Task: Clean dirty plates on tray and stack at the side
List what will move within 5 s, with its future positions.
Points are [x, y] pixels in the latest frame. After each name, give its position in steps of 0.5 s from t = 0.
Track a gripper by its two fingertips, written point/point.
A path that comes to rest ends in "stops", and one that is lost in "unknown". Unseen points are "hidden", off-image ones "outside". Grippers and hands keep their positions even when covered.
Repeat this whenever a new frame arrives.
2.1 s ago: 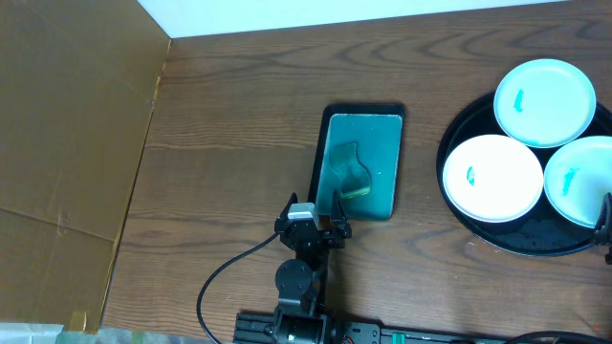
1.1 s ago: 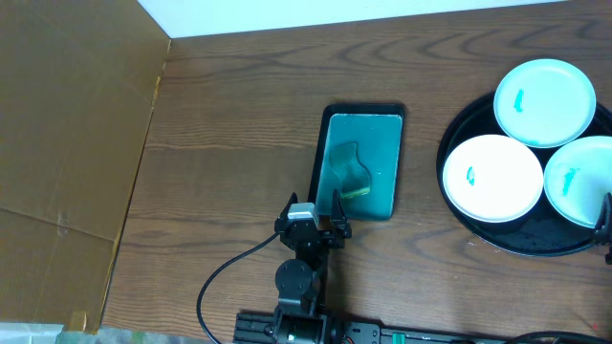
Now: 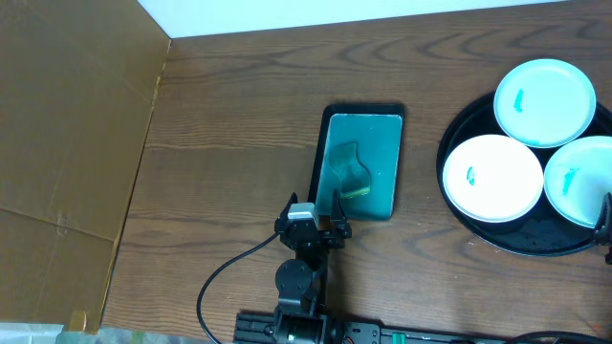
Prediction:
green and yellow sponge: [350, 170] [350, 170] [350, 170] [350, 170] [350, 170] [350, 170] [348, 171] [346, 168] [345, 161] [345, 151] [346, 147]
left gripper: [294, 193]/[336, 190] [292, 178]/[338, 177] [301, 161]/[346, 158] [309, 145]/[354, 140] [319, 145]/[364, 138] [329, 165]/[372, 156] [333, 169]/[363, 163] [335, 166]/[357, 162] [334, 159]/[355, 154] [333, 150]/[354, 145] [333, 146]/[355, 141]

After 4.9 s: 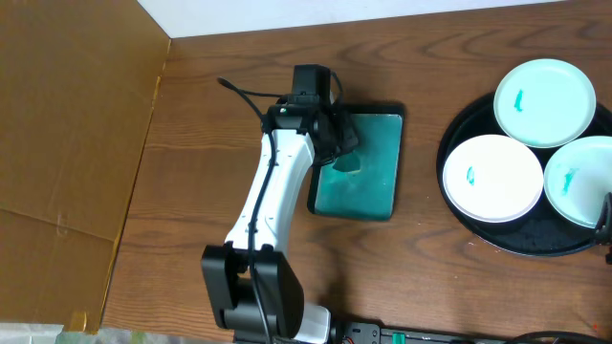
green and yellow sponge: [344, 144] [349, 152] [343, 139] [349, 152] [341, 136] [350, 150] [401, 130] [482, 157] [496, 166] stops
left gripper: [332, 143]/[353, 139] [336, 151]/[358, 147] [329, 139]/[351, 135] [336, 151]/[358, 147] [328, 136]/[350, 132] [338, 149]/[360, 145] [386, 127]/[407, 132] [472, 152]/[492, 159] [482, 161]/[513, 172] [435, 119]/[473, 134] [399, 117]/[439, 127]
right gripper: [608, 193]/[610, 195] [608, 193]/[610, 195] [608, 193]/[610, 195] [608, 193]/[610, 195] [608, 193]/[610, 195] [608, 193]/[610, 195] [608, 189]/[610, 191] [609, 179]/[610, 180] [584, 104]/[610, 91] [568, 95]/[598, 81] [545, 126]/[562, 90]

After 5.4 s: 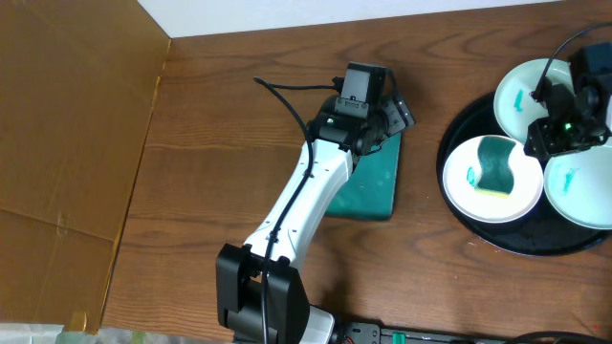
left gripper: [371, 115]/[412, 121] [371, 115]/[412, 121] [371, 115]/[412, 121] [371, 118]/[412, 125] [396, 125]/[436, 134] [421, 133]/[459, 143] [445, 141]/[482, 153] [464, 153]/[499, 167] [476, 161]/[511, 175] [480, 163]/[510, 174] [485, 165]/[507, 174]
right gripper: [527, 151]/[534, 97] [525, 162]/[528, 106] [522, 172]/[524, 117] [533, 172]/[531, 120] [532, 170]/[531, 125] [532, 168]/[531, 130] [532, 166]/[531, 135] [531, 164]/[532, 140] stops

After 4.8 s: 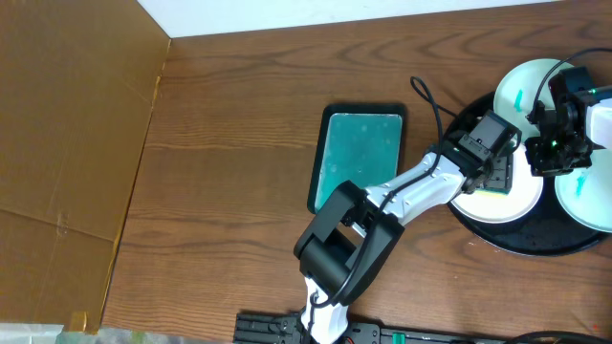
green and yellow sponge: [494, 166] [499, 169] [504, 172] [507, 171] [506, 172] [500, 167] [496, 167] [475, 156] [469, 144] [477, 158] [457, 145]
left gripper: [483, 164]/[505, 173] [488, 166]/[510, 175] [493, 167]/[514, 176] [496, 166]/[518, 175] [495, 167]/[516, 176] [490, 162]/[512, 171] [486, 162]/[508, 171] [464, 153]/[485, 161] [459, 140]/[481, 149] [467, 154]/[489, 162] [446, 141]/[468, 149]

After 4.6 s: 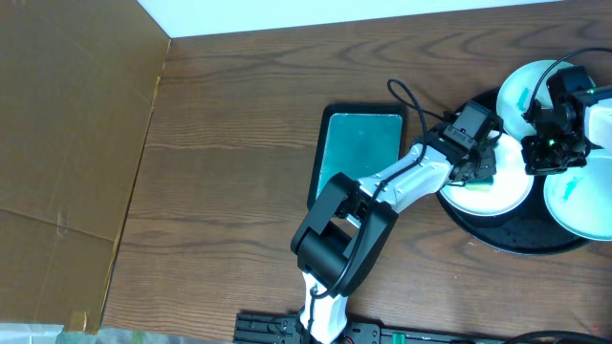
green and yellow sponge: [479, 162] [451, 141] [412, 125] [342, 127] [317, 134] [309, 138] stops
white plate: [485, 173] [488, 171] [492, 167] [505, 150] [492, 113] [501, 88] [489, 80] [481, 111] [507, 98] [533, 84] [549, 76]
left gripper: [469, 158]/[491, 165] [440, 137]/[462, 145] [402, 122]/[424, 128] [332, 127]/[354, 129] [306, 134]/[326, 134] [299, 138]/[321, 138] stops
right gripper: [525, 161]/[527, 141] [529, 158]/[530, 139] [530, 156]/[529, 137] [525, 149]/[519, 132] [514, 105]/[508, 92] [521, 84]/[514, 67] [516, 78]/[509, 60] [512, 111]/[505, 97] [542, 100]/[538, 85] [573, 89]/[570, 74] [591, 82]/[590, 67]

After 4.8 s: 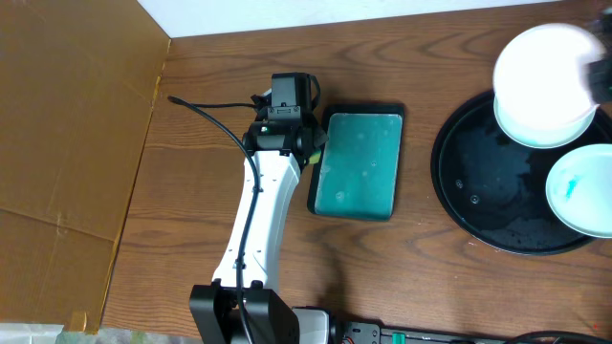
green and yellow sponge: [309, 137] [309, 136] [309, 136] [309, 136] [310, 136] [311, 136] [311, 135] [319, 134] [341, 131] [390, 127] [460, 134]
mint green plate: [545, 103] [545, 103] [545, 103] [545, 103] [545, 103] [545, 103] [544, 104] [534, 112] [515, 130] [504, 146] [499, 154]
left gripper: [299, 137]/[321, 137] [299, 136]/[321, 136] [299, 136]/[321, 136] [299, 136]/[321, 136] [300, 136]/[322, 135] [300, 136]/[323, 135] [300, 135]/[323, 134] [309, 134]/[331, 132] [330, 131]/[352, 129] [379, 128]/[401, 128] [449, 132]/[471, 137]
right gripper: [591, 82]/[590, 67] outside outside outside outside [588, 110]/[595, 89] [580, 113]/[585, 91] [571, 119]/[574, 99] [559, 130]/[562, 114] [551, 142]/[554, 127] [545, 149]/[547, 134]

